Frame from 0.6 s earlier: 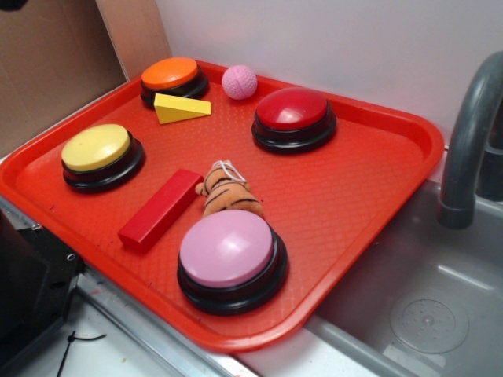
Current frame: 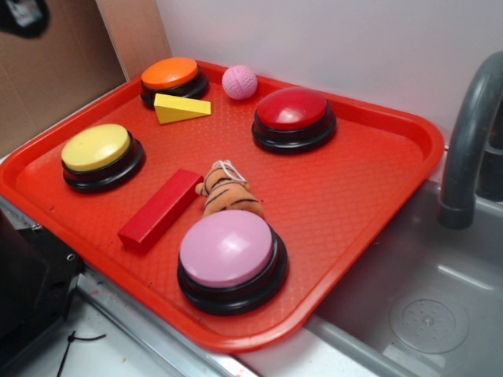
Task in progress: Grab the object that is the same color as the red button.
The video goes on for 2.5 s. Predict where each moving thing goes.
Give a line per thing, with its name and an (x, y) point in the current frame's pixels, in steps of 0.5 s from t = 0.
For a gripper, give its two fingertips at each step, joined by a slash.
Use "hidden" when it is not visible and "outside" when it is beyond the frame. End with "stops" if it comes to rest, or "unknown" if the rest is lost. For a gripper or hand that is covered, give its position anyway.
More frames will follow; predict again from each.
red rectangular block: (161, 210) (161, 210) (161, 210) (163, 209) (171, 207) (139, 170)
plush tiger toy: (229, 196) (230, 196) (234, 196) (238, 195) (244, 189) (243, 188)
robot's right gripper: outside/(43, 33) (81, 118)/(136, 124) (129, 183)/(184, 188) (152, 210)/(206, 213) (166, 209)/(206, 213) (135, 159)/(174, 164)

